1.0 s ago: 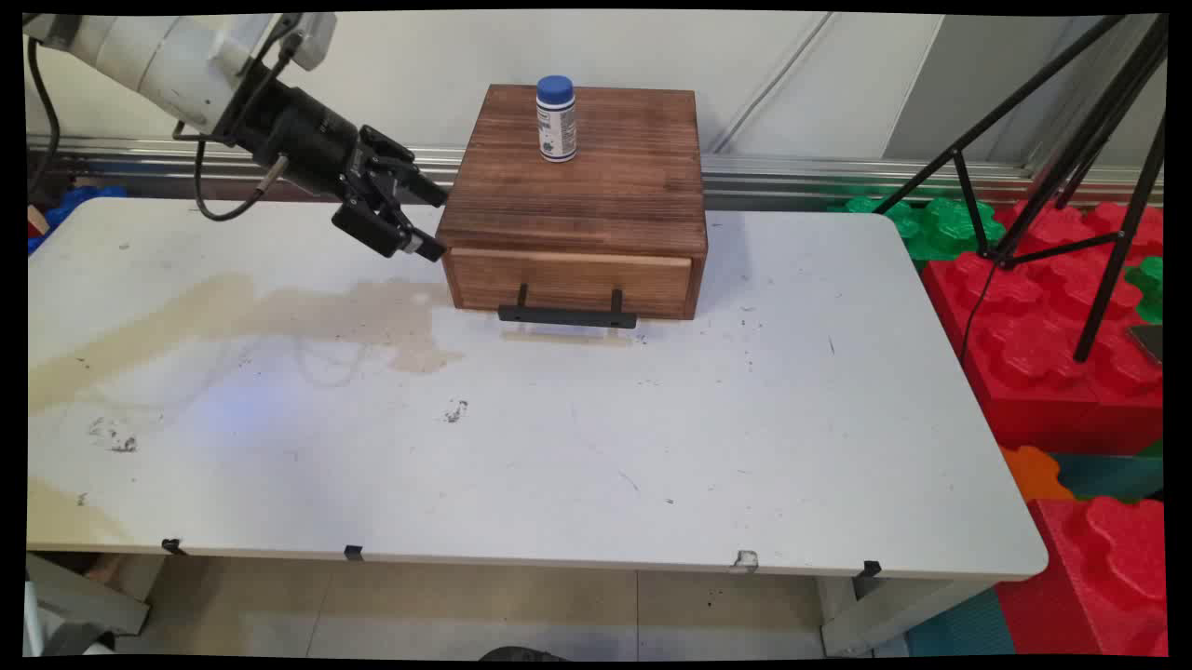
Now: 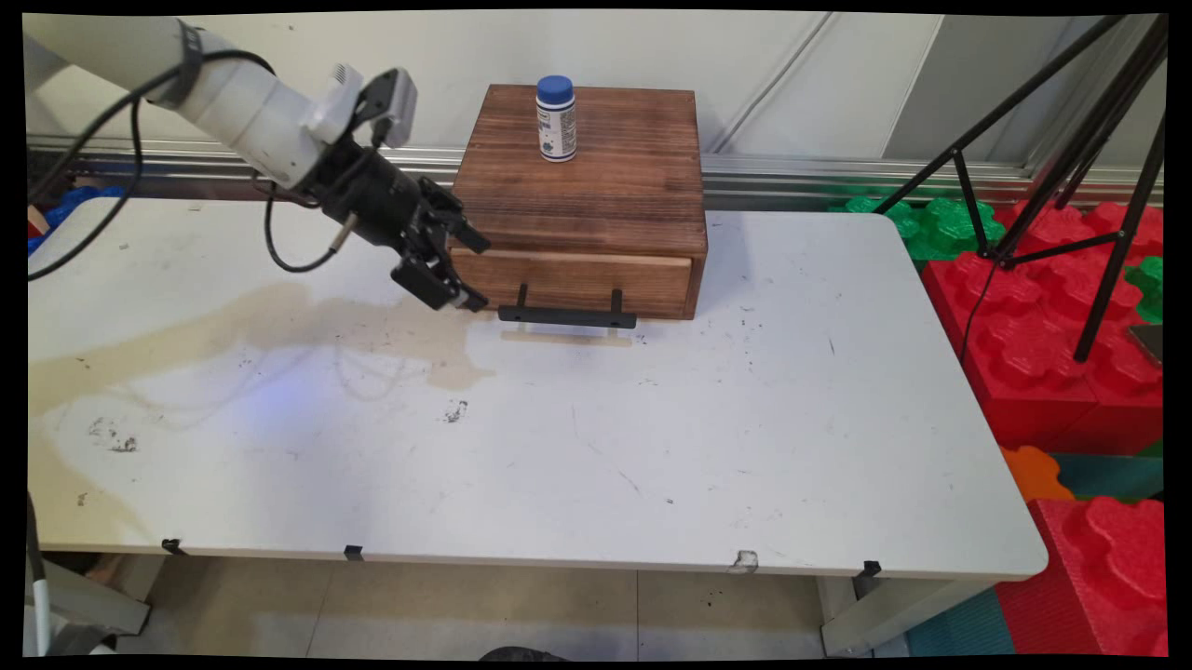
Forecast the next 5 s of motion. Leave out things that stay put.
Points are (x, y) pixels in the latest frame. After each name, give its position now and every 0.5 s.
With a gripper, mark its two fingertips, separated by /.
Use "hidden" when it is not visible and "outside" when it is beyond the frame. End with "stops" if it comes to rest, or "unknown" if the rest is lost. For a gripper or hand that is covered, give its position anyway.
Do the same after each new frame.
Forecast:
wooden drawer with black handle: (577, 216) (577, 216) (577, 216) (577, 216) (577, 218) (577, 221) (577, 224) (576, 232) (575, 244) (573, 260) (572, 279)
orange snack packet: hidden hidden hidden hidden hidden hidden hidden hidden (600, 258) (600, 276) (600, 297)
black robot gripper: (486, 246)/(484, 303) (511, 263)/(509, 322) (535, 281)/(533, 340) (547, 289)/(544, 350) (551, 297)/(547, 359) (551, 307)/(547, 369) (551, 316)/(546, 379) (552, 328)/(546, 392) (554, 341)/(545, 408) (555, 361)/(543, 432) (555, 386)/(540, 460)

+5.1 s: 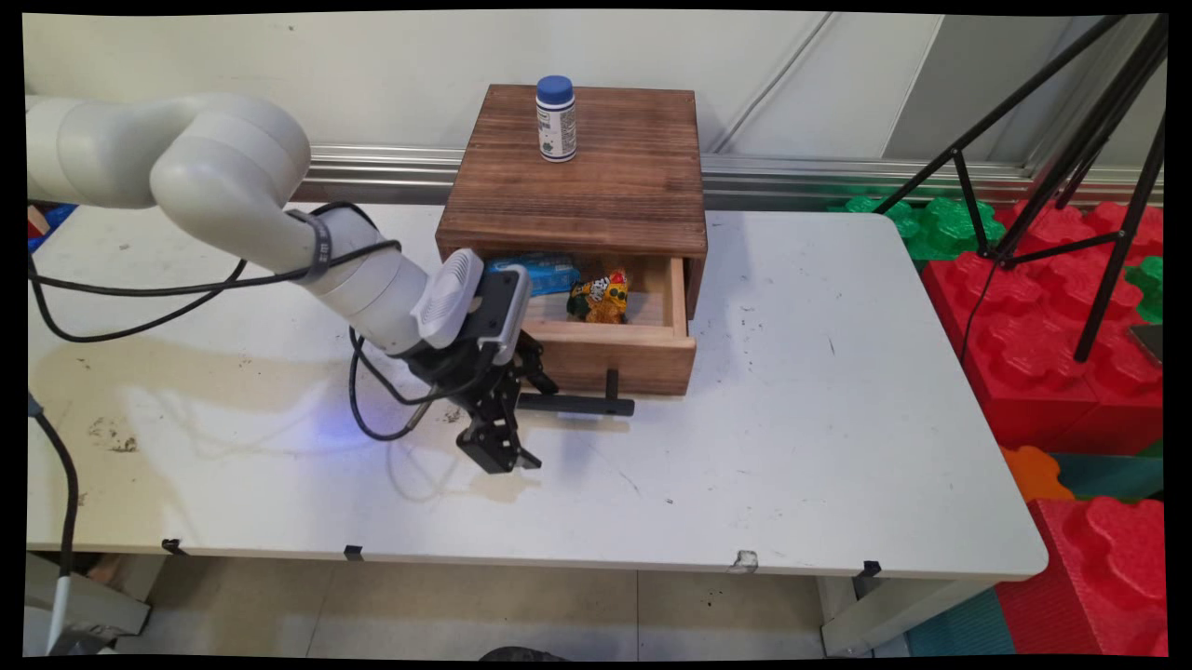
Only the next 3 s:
wooden drawer with black handle: (572, 281) (570, 299) (568, 313) (568, 329) (565, 344) (564, 356) (564, 363)
blue cardboard box: (533, 274) (529, 289) (527, 301) (523, 316) (521, 330) (519, 340) (518, 346)
orange snack packet: (600, 300) (598, 317) (598, 332) (596, 349) (594, 363) (593, 374) (592, 381)
black robot gripper: (555, 389)/(540, 463) (555, 414)/(536, 493) (553, 433)/(532, 513) (551, 454)/(529, 540) (550, 474)/(527, 562) (551, 489)/(526, 580) (551, 499)/(525, 592)

